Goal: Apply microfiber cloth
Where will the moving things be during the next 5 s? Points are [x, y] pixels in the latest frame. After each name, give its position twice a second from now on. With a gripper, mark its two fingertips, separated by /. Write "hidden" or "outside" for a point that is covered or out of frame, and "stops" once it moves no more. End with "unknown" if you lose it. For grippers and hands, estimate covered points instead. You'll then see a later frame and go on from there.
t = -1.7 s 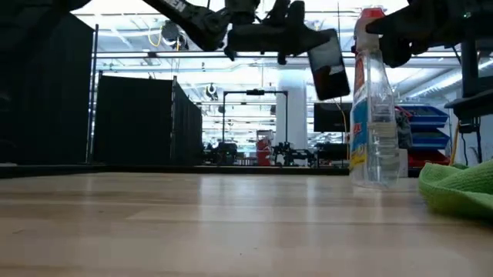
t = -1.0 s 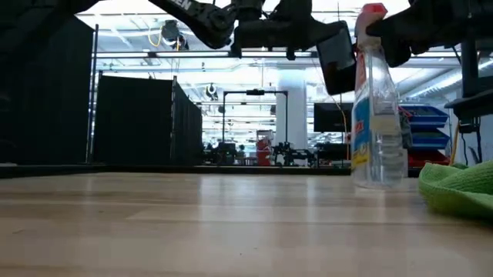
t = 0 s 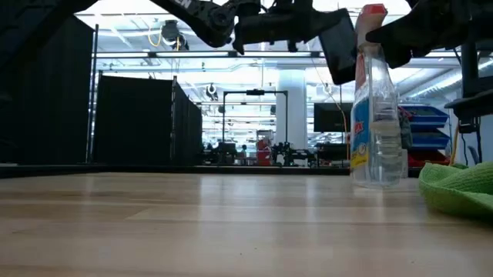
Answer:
pink smartphone: [340, 47] [340, 51] [341, 55] [337, 56] [326, 53] [315, 50] [305, 43] [295, 33] [284, 35] [268, 84] [253, 134]
Windex spray bottle: [376, 102] [376, 102] [376, 102] [379, 103] [387, 103] [396, 104] [395, 103] [387, 102] [381, 101] stops
left gripper: [343, 17]/[340, 22] [345, 21]/[341, 25] [346, 25]/[343, 29] [343, 26]/[340, 30] [334, 24]/[330, 27] [324, 22]/[320, 25] [314, 16]/[310, 18] [304, 7]/[300, 8] [295, 10]/[291, 10] [287, 55]/[282, 58] [278, 101]/[273, 106]
right gripper: [366, 38]/[357, 48] [366, 38]/[358, 48] [367, 39]/[358, 48] [370, 37]/[361, 45] [377, 30]/[368, 39] [384, 24]/[375, 33] [388, 19]/[379, 27] [389, 14]/[381, 21] [390, 12]/[384, 16] [389, 19]/[387, 20] [388, 25]/[390, 23]

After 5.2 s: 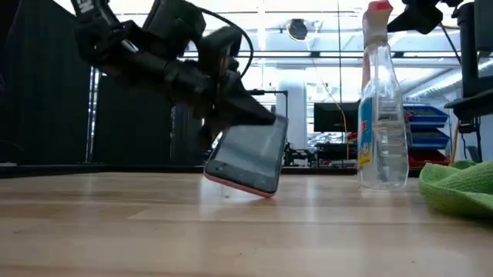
pink smartphone: [247, 154] [241, 173] [236, 192] [236, 192] [236, 192] [236, 192] [242, 193] [258, 193] [267, 193] stops
green microfiber cloth: [467, 189] [467, 189] [467, 189] [467, 189] [467, 189] [465, 188] [458, 183] [424, 161] [365, 148] [327, 156] [302, 174]
left gripper: [275, 119]/[270, 125] [272, 122]/[266, 131] [269, 124]/[263, 136] [264, 112]/[259, 123] [258, 111]/[255, 123] [194, 164]/[197, 165] [180, 195]/[188, 190] [209, 194]/[215, 188] [228, 154]/[234, 150] [236, 162]/[242, 157] [230, 182]/[237, 177]
right gripper: [387, 28]/[391, 25] [392, 25]/[397, 25] [396, 22]/[402, 25] [474, 100]/[478, 100] outside outside [491, 173]/[491, 169] [461, 155]/[467, 153] [348, 122]/[357, 123] [279, 125]/[287, 127] [260, 164]/[270, 167]

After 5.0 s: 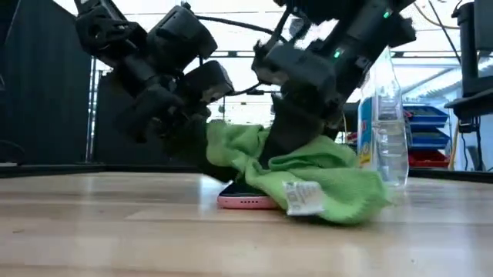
pink smartphone: [267, 193] [258, 202] [258, 199] [262, 198] [266, 197] [256, 196] [247, 196] hidden hidden [294, 198] [294, 196]
green microfiber cloth: [302, 174] [317, 185] [316, 178] [333, 171] [350, 163] [356, 176] [362, 189] [316, 196] [292, 201] [353, 200] [370, 169]
left gripper: [230, 182]/[237, 177] [225, 192]/[231, 188] [205, 160]/[215, 158] [236, 172]/[244, 167] [267, 183]/[273, 176] [265, 184]/[272, 177] [264, 184]/[270, 179] [262, 185]/[268, 179] [260, 185]/[267, 179] [261, 184]/[267, 179] [263, 156]/[270, 151]
right gripper: [260, 164]/[270, 167] [263, 172]/[272, 174] [263, 172]/[272, 173] [273, 142]/[283, 144] [284, 112]/[293, 115] [280, 135]/[289, 137] [275, 157]/[285, 159] [253, 167]/[264, 169] [232, 168]/[243, 170] [270, 174]/[282, 176] [269, 117]/[280, 119]

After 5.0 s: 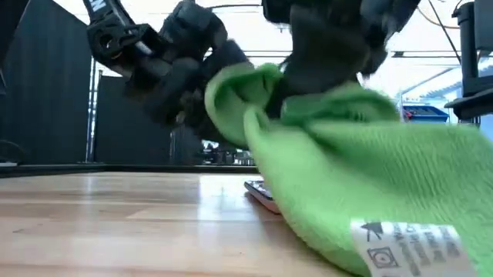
pink smartphone: [294, 196] [294, 196] [300, 199] [357, 207] [380, 207] [385, 207] [387, 208] [391, 207] stops
green microfiber cloth: [370, 169] [389, 140] [358, 198] [382, 167] [389, 141] [418, 157] [419, 169] [429, 127] [445, 157] [441, 180] [431, 168]
left gripper: [263, 156]/[270, 151] [280, 168]/[285, 163] [273, 186]/[280, 182] [277, 190]/[284, 185] [291, 191]/[298, 185] [328, 190]/[335, 183] [334, 190]/[340, 182] stops
right gripper: [269, 117]/[280, 119] [299, 77]/[310, 78] [273, 175]/[283, 178] [310, 138]/[322, 140] [324, 93]/[335, 95] [368, 131]/[382, 135] [407, 167]/[422, 170] [405, 90]/[421, 93] [454, 129]/[461, 131] [448, 168]/[454, 171] [426, 159]/[435, 162]

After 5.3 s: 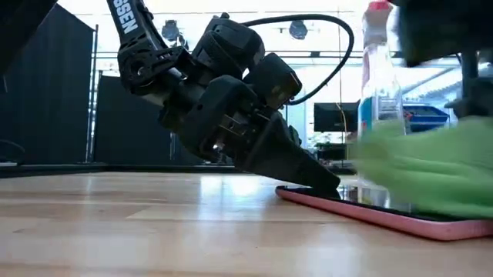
pink smartphone: [393, 209] [390, 209] [382, 210] [371, 210] [358, 208] [356, 208] [327, 208] [290, 206] [293, 206] stops
green microfiber cloth: [447, 169] [416, 150] [406, 173] [382, 168] [364, 117] [421, 116] [418, 178] [408, 180] [406, 179] [404, 177] [383, 181]
left gripper: [334, 190]/[340, 182] [334, 190]/[340, 182] [282, 190]/[288, 184] [246, 185]/[251, 180] [244, 158]/[250, 152] [265, 149]/[270, 142] [255, 202]/[262, 194] [259, 195]/[266, 187] [270, 196]/[277, 187] [282, 197]/[289, 186] [282, 197]/[289, 186]
right gripper: [491, 158]/[491, 160] [372, 121]/[386, 124] [374, 157]/[389, 161] [348, 140]/[361, 143] [314, 52]/[324, 54] [399, 87]/[412, 89] [430, 179]/[445, 182] [414, 174]/[428, 177] [381, 170]/[394, 173] [348, 167]/[360, 168] [299, 141]/[310, 144]

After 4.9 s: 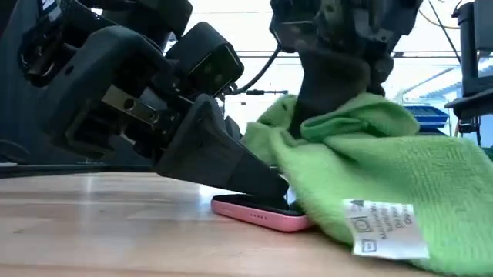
green microfiber cloth: [381, 181] [389, 180] [389, 178] [403, 170] [410, 166] [414, 174] [389, 185] [404, 169] [430, 172] [456, 174] [481, 177]
left gripper: [282, 197]/[289, 186] [282, 197]/[289, 186] [282, 197]/[289, 185] [282, 197]/[289, 185] [282, 197]/[289, 185] [283, 197]/[290, 185] [283, 197]/[290, 185] [286, 196]/[293, 185] [273, 192]/[280, 183] [260, 188]/[267, 180] [246, 184]/[254, 177]
right gripper: [290, 135]/[301, 138] [334, 165]/[345, 168] [313, 152]/[326, 155] [350, 159]/[364, 162] [363, 157]/[378, 160] [376, 167]/[392, 170] [316, 168]/[327, 171] [351, 160]/[362, 163] outside outside outside

